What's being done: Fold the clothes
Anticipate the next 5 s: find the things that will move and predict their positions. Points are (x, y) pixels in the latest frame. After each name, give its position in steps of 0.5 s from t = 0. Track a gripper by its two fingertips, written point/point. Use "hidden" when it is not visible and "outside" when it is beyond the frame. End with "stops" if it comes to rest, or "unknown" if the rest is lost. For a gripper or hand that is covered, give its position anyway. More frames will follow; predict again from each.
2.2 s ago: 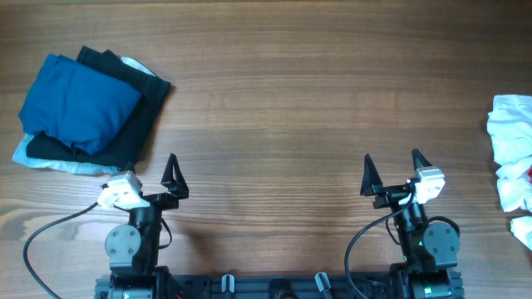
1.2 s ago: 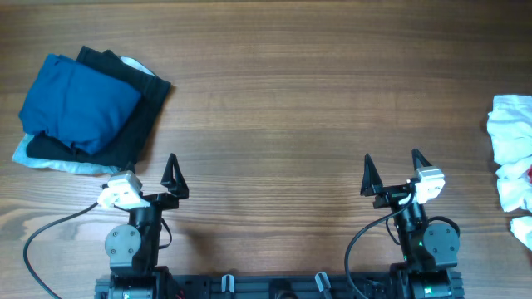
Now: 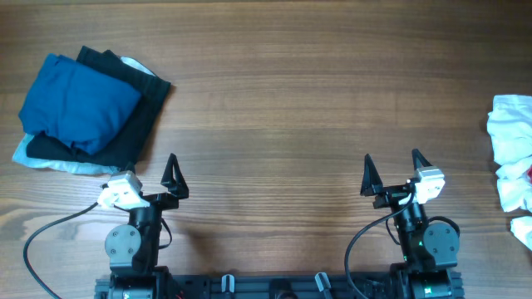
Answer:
white t-shirt: (517, 162) (517, 162) (517, 162) (517, 162) (517, 162) (517, 162) (517, 162) (517, 162) (517, 162) (517, 162) (507, 151)
robot's left gripper: (131, 163)/(170, 155) (131, 163)/(170, 155) (131, 163)/(170, 155) (131, 163)/(170, 155) (135, 163)/(173, 156) (130, 167)/(170, 155) (140, 163)/(179, 149) (142, 164)/(181, 151) stops
robot's right gripper: (369, 156)/(412, 150) (369, 156)/(412, 150) (369, 156)/(412, 150) (369, 156)/(412, 150) (369, 158)/(410, 154) (377, 155)/(422, 154) (389, 122)/(435, 130) (484, 149)/(512, 176) (491, 155)/(510, 179) (506, 165)/(514, 177) (492, 148)/(492, 148)

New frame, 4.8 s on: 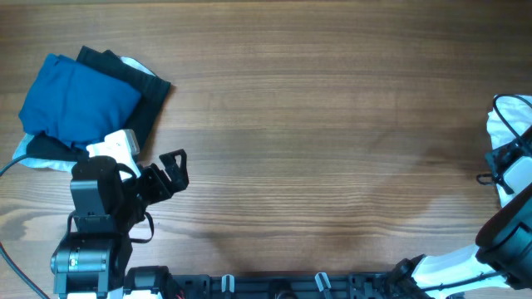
white t-shirt: (517, 162) (492, 135) (374, 140) (366, 141) (366, 141) (369, 141) (372, 141) (372, 141) (372, 141) (368, 141) (353, 138)
red t-shirt: hidden hidden (436, 130) (432, 132) (433, 133) (451, 139) (469, 145) (465, 145) (465, 145) (463, 145) (451, 146)
robot's left gripper: (142, 165)/(181, 152) (142, 167)/(181, 153) (142, 167)/(181, 153) (142, 167)/(181, 153) (142, 167)/(181, 153) (142, 167)/(181, 153) (142, 167)/(181, 153) (184, 144)/(220, 138) (264, 150)/(295, 145) (307, 144)/(307, 144) (261, 105)/(261, 105)
robot's right gripper: (507, 169)/(507, 169) (472, 62)/(472, 63) (323, 113)/(323, 113) (381, 92)/(405, 97) (380, 128)/(391, 131) (523, 149)/(524, 151) (522, 147)/(527, 157) (480, 137)/(492, 153) (454, 134)/(475, 155) (454, 135)/(475, 155) (451, 140)/(472, 160)

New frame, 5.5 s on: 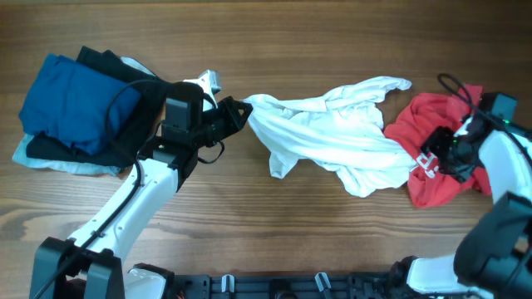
white t-shirt: (338, 135) (340, 137) (341, 137) (336, 136) (301, 133) (281, 132) (276, 131) (270, 132) (248, 136) (241, 139) (241, 139)
red t-shirt: (439, 147) (456, 144) (467, 148) (486, 156) (488, 159) (486, 171) stops
robot's left gripper: (249, 107)/(250, 106) (248, 108)/(248, 108) (236, 149)/(251, 141) (256, 152)/(276, 142) (238, 116)/(238, 116) (194, 98)/(219, 77) (249, 176)/(284, 165) (255, 188)/(255, 188) (117, 177)/(136, 150) (173, 185)/(201, 161) (197, 187)/(230, 170)
robot's right gripper: (422, 150)/(444, 167) (469, 145)/(470, 146) (506, 153)/(506, 153) outside outside outside (445, 118)/(456, 127) (437, 125)/(449, 134) (412, 119)/(427, 126) (408, 144)/(412, 146) (432, 170)/(433, 171)

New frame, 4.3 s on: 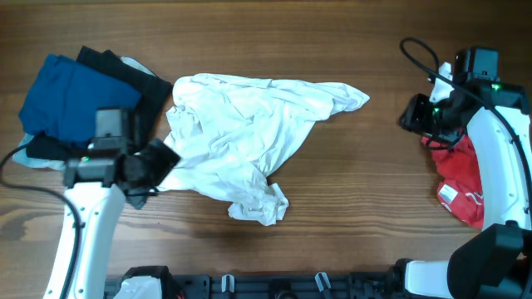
white t-shirt: (241, 139) (241, 139) (241, 139) (241, 139) (241, 139) (241, 139) (238, 137) (235, 135) (234, 135) (265, 139) (316, 145)
red t-shirt: (484, 171) (484, 171) (485, 169) (509, 176) (506, 177) (503, 178) stops
robot's left gripper: (149, 189)/(174, 160) (194, 186)/(226, 167) (198, 185)/(231, 167) (198, 184)/(232, 166) (210, 196)/(244, 179) (248, 211)/(274, 202) (252, 214)/(252, 214) (214, 202)/(214, 202) (200, 220)/(200, 220) (204, 205)/(204, 205) (161, 131)/(161, 131)
robot's right gripper: (402, 123)/(419, 130) (411, 171)/(412, 172) (469, 175)/(471, 178) (526, 197)/(528, 203) (446, 141)/(451, 150) (417, 142)/(425, 150) (388, 130)/(401, 138) (345, 117)/(365, 123) (339, 93)/(355, 100) (354, 117)/(354, 117) (497, 113)/(497, 114)

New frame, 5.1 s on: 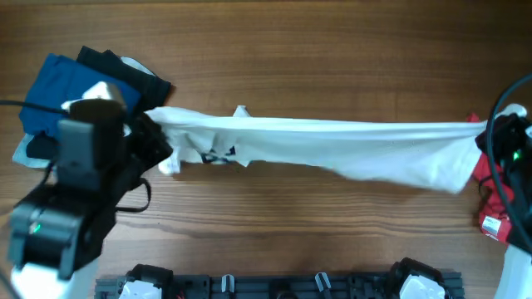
white t-shirt: (326, 146) (322, 150) (318, 104) (328, 43) (306, 108) stops
robot's left gripper: (152, 124)/(152, 124) (164, 144)/(164, 144) (204, 25)/(204, 25) (173, 44)/(173, 44) (210, 157)/(211, 157) (203, 122)/(230, 116) (207, 153)/(233, 146) (226, 139)/(251, 135) (222, 133)/(243, 129) (230, 125)/(240, 123) (224, 137)/(236, 135)
robot's right gripper: (501, 120)/(502, 121) (483, 127)/(483, 127) (477, 49)/(477, 49) (510, 55)/(510, 56) (440, 155)/(440, 155) (435, 165)/(435, 165) stops

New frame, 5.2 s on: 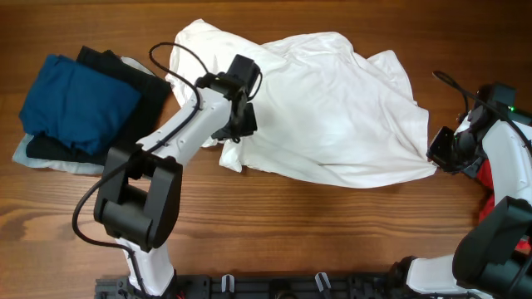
white t-shirt: (302, 108) (302, 108) (302, 108) (302, 108) (302, 108) (302, 108) (296, 107) (277, 114) (301, 167) (302, 143) (341, 8)
robot's left gripper: (231, 132)/(244, 130) (228, 136)/(241, 134) (229, 134)/(243, 133) (233, 133)/(246, 133) (235, 130)/(247, 130) (226, 129)/(235, 129) (223, 135)/(223, 135) (125, 117)/(125, 117) (105, 138)/(105, 138) (194, 47)/(194, 47) outside
robot's right gripper: (436, 164)/(436, 164) (436, 164)/(436, 164) (436, 164)/(436, 164) (436, 164)/(436, 164) (436, 164)/(436, 164) (436, 164)/(436, 164) (430, 162)/(430, 163) (489, 137)/(489, 137) outside (452, 64)/(452, 64) outside

